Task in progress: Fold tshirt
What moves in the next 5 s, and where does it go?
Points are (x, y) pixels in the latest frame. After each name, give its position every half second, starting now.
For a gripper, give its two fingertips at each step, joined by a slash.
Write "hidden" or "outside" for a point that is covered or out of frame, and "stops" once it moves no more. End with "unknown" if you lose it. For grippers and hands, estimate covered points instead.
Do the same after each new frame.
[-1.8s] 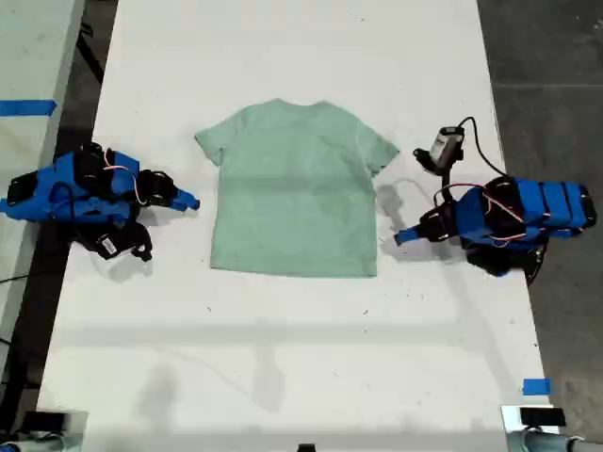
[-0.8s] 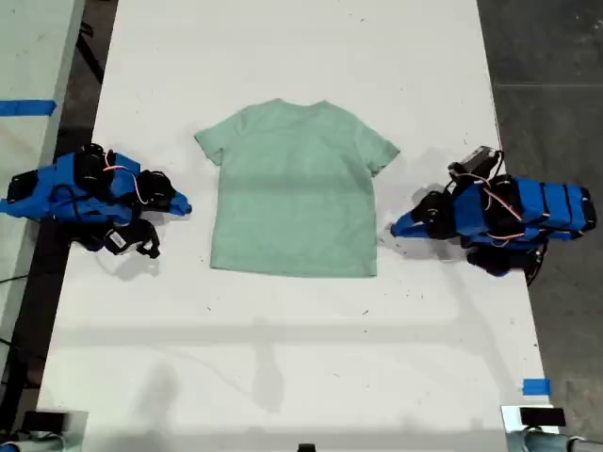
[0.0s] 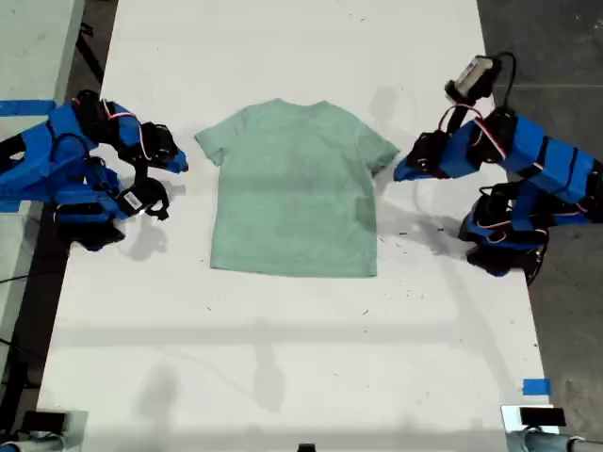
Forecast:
left gripper: (187, 168)/(183, 171) (185, 134)/(181, 137) (184, 129)/(180, 132) (183, 125)/(178, 128) (183, 126)/(178, 129) (183, 127)/(179, 130) (183, 128)/(179, 131) (183, 129)/(179, 132) (182, 130)/(178, 133) (186, 128)/(182, 131) (206, 120)/(188, 127)
right gripper: (395, 177)/(397, 180) (404, 130)/(407, 133) (390, 134)/(408, 138) (375, 138)/(409, 142) (377, 150)/(398, 151) (397, 156)/(400, 156) (367, 132)/(370, 133) (313, 160)/(317, 161) (287, 145)/(328, 156) (319, 151)/(359, 162) (340, 156)/(380, 166)

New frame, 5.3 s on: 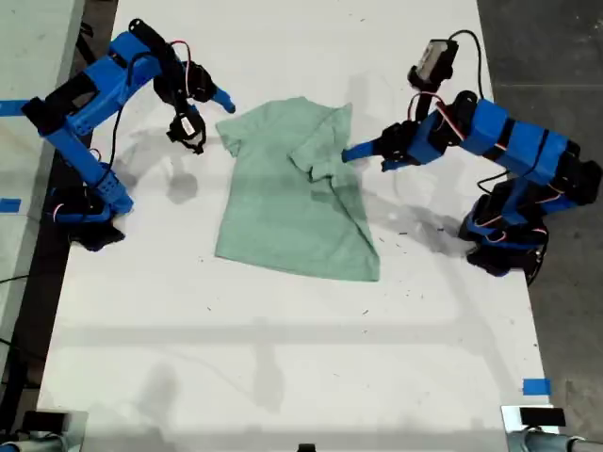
light green t-shirt: (294, 189) (294, 189) (294, 189) (284, 183) (281, 182) (289, 188) stops
left gripper: (233, 110)/(195, 122) (251, 114)/(211, 125) (251, 134)/(220, 139) (229, 135)/(224, 137) (231, 110)/(226, 113) (287, 133)/(283, 136) (255, 137)/(247, 138) (224, 149)/(214, 149) (203, 188)/(199, 189) (206, 197)/(202, 198) (206, 198)/(202, 199)
right gripper: (343, 157)/(383, 168) (351, 154)/(388, 167) (360, 155)/(396, 169) (366, 159)/(400, 172) (367, 160)/(402, 173) (367, 162)/(401, 175) (382, 172)/(399, 180) (395, 186)/(397, 190) (390, 209)/(393, 213) (369, 226)/(380, 226) (343, 239)/(375, 231)

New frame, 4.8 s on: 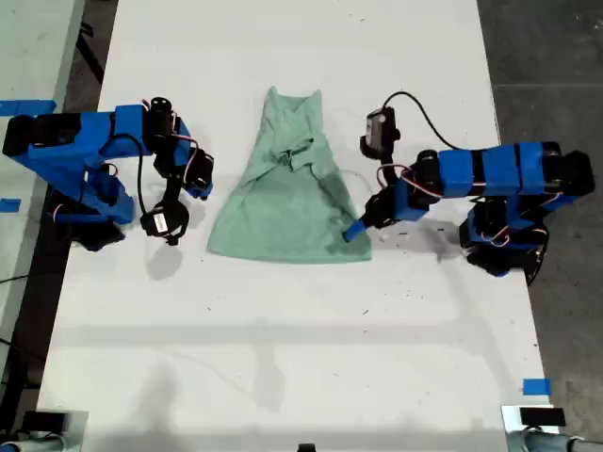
left gripper: (206, 197)/(202, 198) (206, 199)/(202, 200) (206, 200)/(202, 201) (206, 201)/(202, 202) (206, 202)/(202, 202) (206, 202)/(202, 202) (210, 203)/(203, 203) (220, 206)/(207, 204) (262, 222)/(222, 216) (247, 220)/(229, 218) (240, 212)/(236, 212)
right gripper: (345, 238)/(379, 229) (341, 241)/(369, 234) (344, 237)/(362, 232) (348, 233)/(354, 231) (321, 225)/(330, 225) (294, 230)/(324, 228) (292, 225)/(335, 224) (329, 205)/(371, 206) (329, 205)/(372, 206) (335, 207)/(376, 208) (340, 209)/(379, 210)

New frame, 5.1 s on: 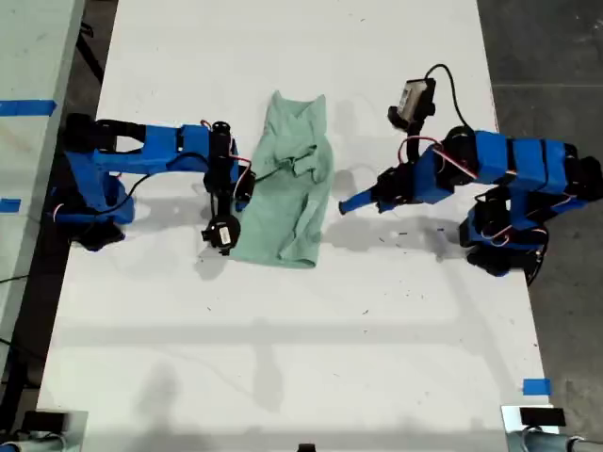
left gripper: (241, 208)/(236, 209) (273, 207)/(269, 208) (301, 220)/(277, 218) (290, 207)/(263, 203) (260, 206)/(238, 203) (217, 213)/(206, 212) (193, 220)/(187, 220) (220, 224)/(215, 224) (229, 204)/(224, 205) (242, 212)/(237, 213) (254, 219)/(250, 220)
right gripper: (340, 209)/(380, 211) (345, 211)/(383, 213) (344, 211)/(383, 213) (344, 211)/(382, 213) (353, 212)/(381, 215) (370, 215)/(380, 218) (383, 218)/(386, 221) (383, 218)/(387, 221) (384, 219)/(387, 223) (383, 222)/(386, 226) (383, 224)/(385, 228)

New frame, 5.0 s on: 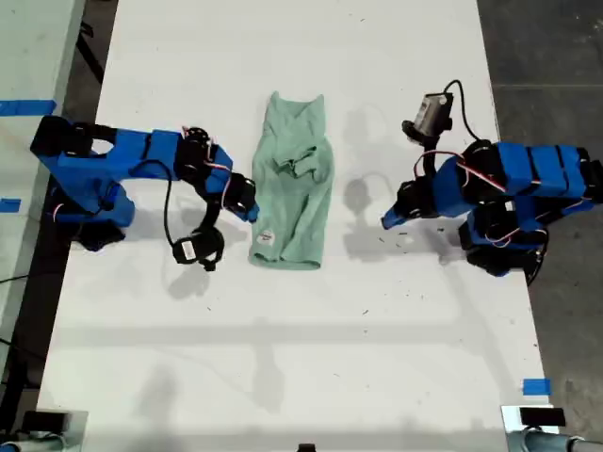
light green t-shirt: (291, 183) (291, 183) (291, 183) (291, 183) (292, 182) (292, 181) (293, 189) (294, 197) (295, 198) (293, 177) (292, 169)
left gripper: (254, 219)/(250, 220) (204, 210)/(200, 211) (205, 215)/(201, 216) (253, 232)/(221, 225) (270, 239)/(237, 232) (267, 240)/(252, 238) (267, 247)/(262, 247) (270, 231)/(265, 232) (273, 196)/(268, 198) (270, 158)/(266, 160) (272, 142)/(244, 138)
right gripper: (383, 224)/(385, 228) (379, 226)/(383, 230) (379, 227)/(383, 231) (324, 240)/(350, 236) (304, 246)/(331, 241) (307, 247)/(320, 245) (313, 255)/(318, 255) (314, 237)/(319, 238) (311, 194)/(315, 197) (313, 158)/(317, 161) (305, 152)/(339, 153)

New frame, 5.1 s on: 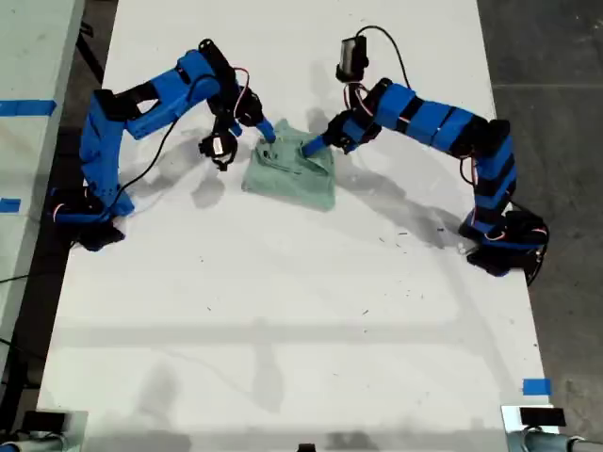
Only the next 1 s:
left gripper: (273, 140)/(238, 135) (233, 170)/(214, 169) (193, 200)/(189, 203)
right gripper: (303, 153)/(345, 153) (351, 183)/(374, 185) (399, 214)/(402, 218)

